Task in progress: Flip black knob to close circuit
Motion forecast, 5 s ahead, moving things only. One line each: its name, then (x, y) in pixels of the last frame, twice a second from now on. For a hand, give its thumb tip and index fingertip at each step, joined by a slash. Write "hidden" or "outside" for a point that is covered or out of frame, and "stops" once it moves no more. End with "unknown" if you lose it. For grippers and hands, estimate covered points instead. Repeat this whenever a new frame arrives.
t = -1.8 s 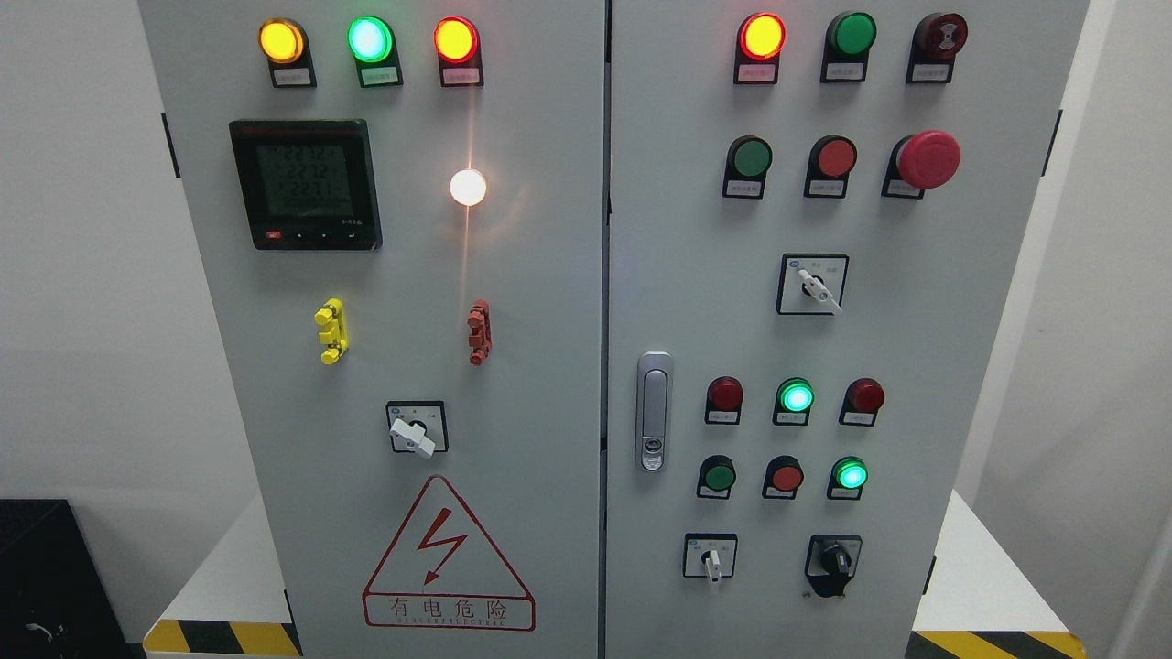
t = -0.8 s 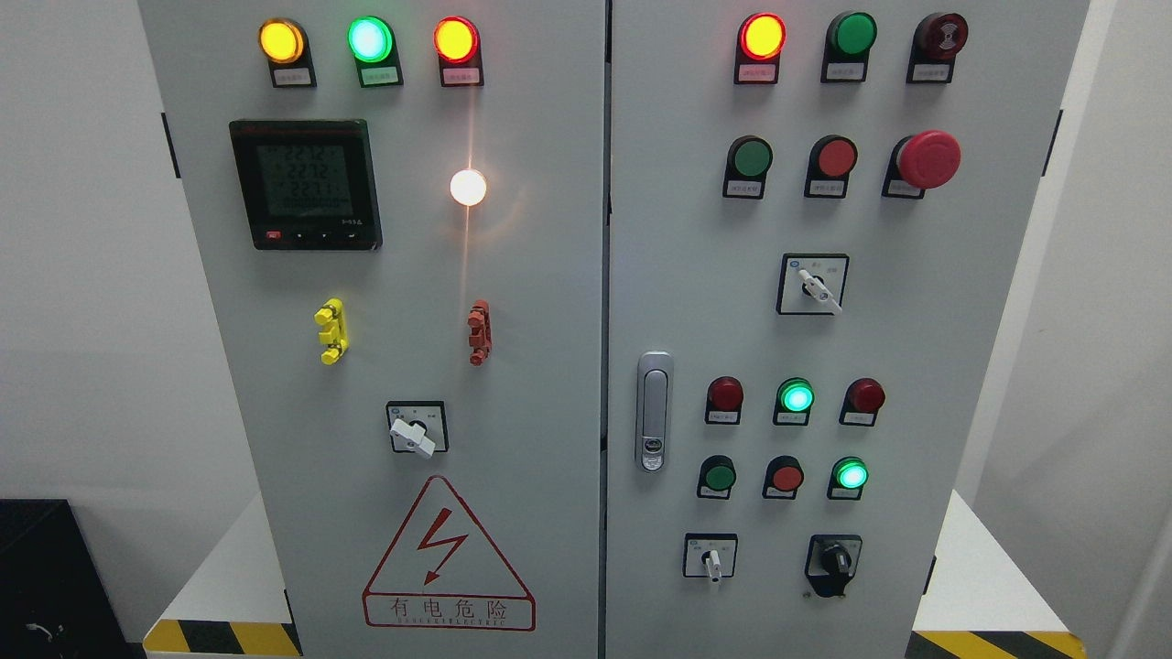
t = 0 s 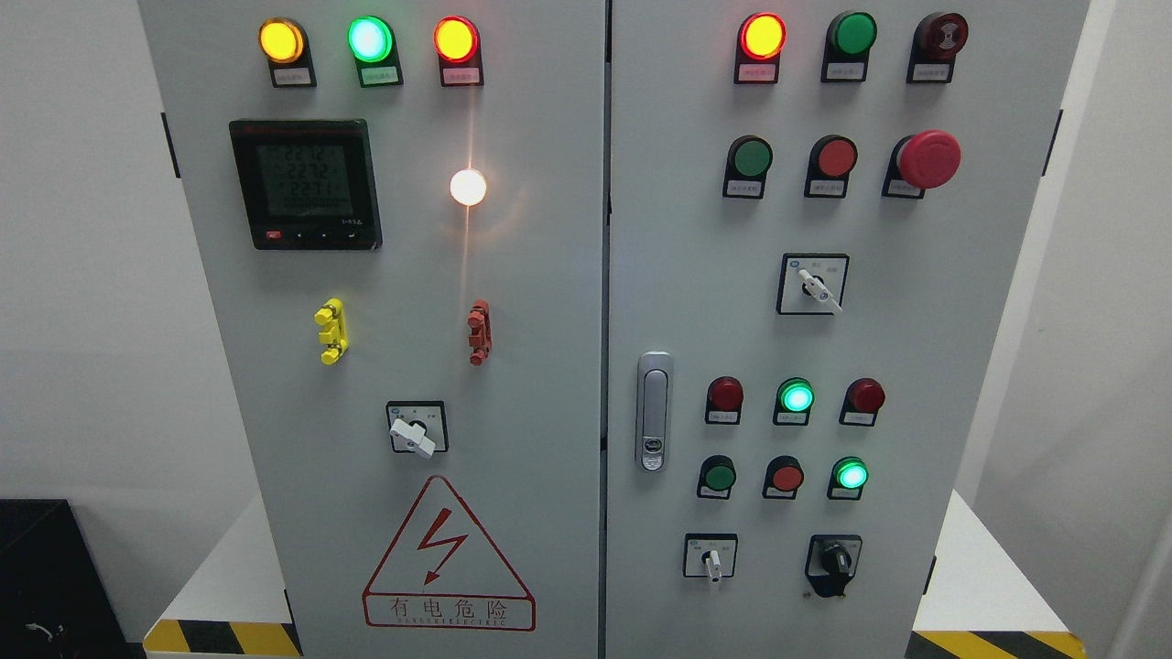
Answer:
right robot hand: outside outside outside outside outside outside outside outside (798, 646)/(862, 657) (801, 631)/(864, 646) (806, 605)/(867, 628)

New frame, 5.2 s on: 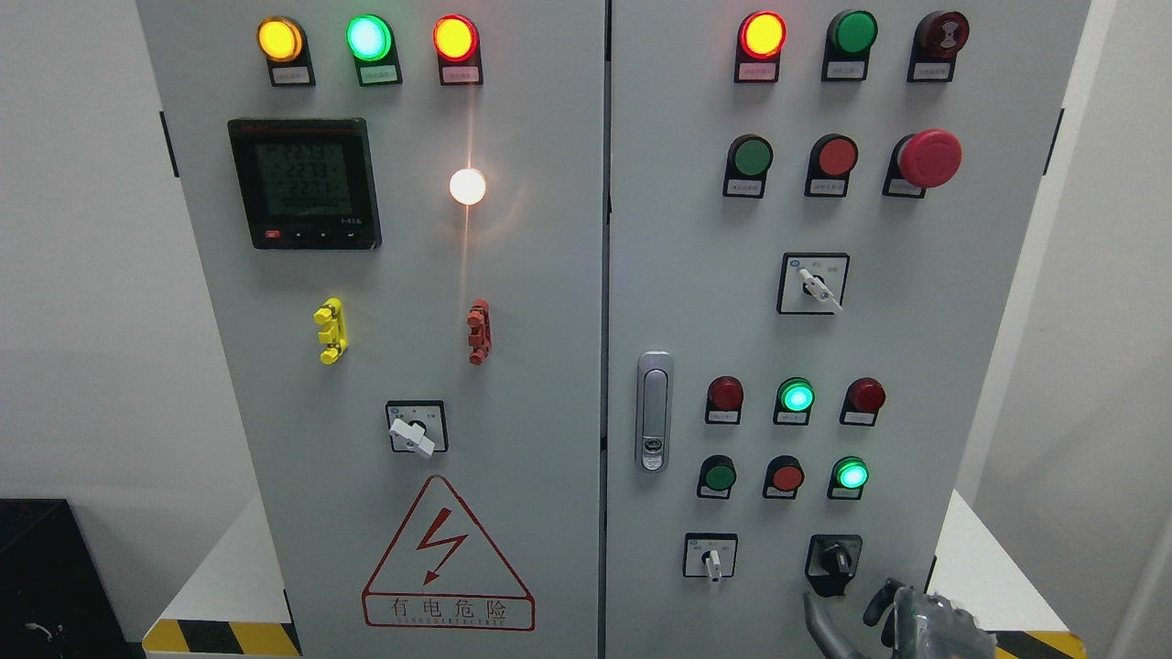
right robot hand: (808, 595)/(868, 621) (817, 588)/(877, 611) (819, 582)/(879, 604) (820, 584)/(885, 602) (826, 586)/(890, 604) (830, 586)/(896, 611) (833, 587)/(899, 613) (837, 587)/(903, 613) stops

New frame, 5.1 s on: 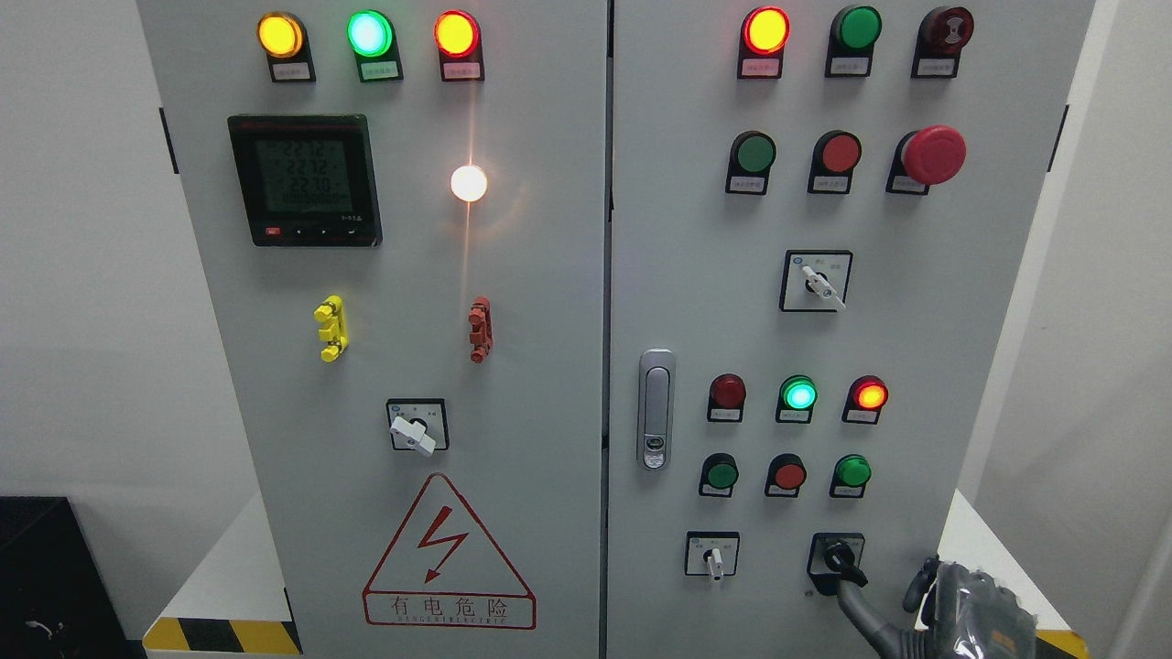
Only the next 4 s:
right robot hand: (844, 584)/(910, 608) (846, 582)/(910, 608) (835, 581)/(899, 610) (825, 581)/(887, 612) (809, 596)/(872, 626) (791, 621)/(853, 648) outside outside outside

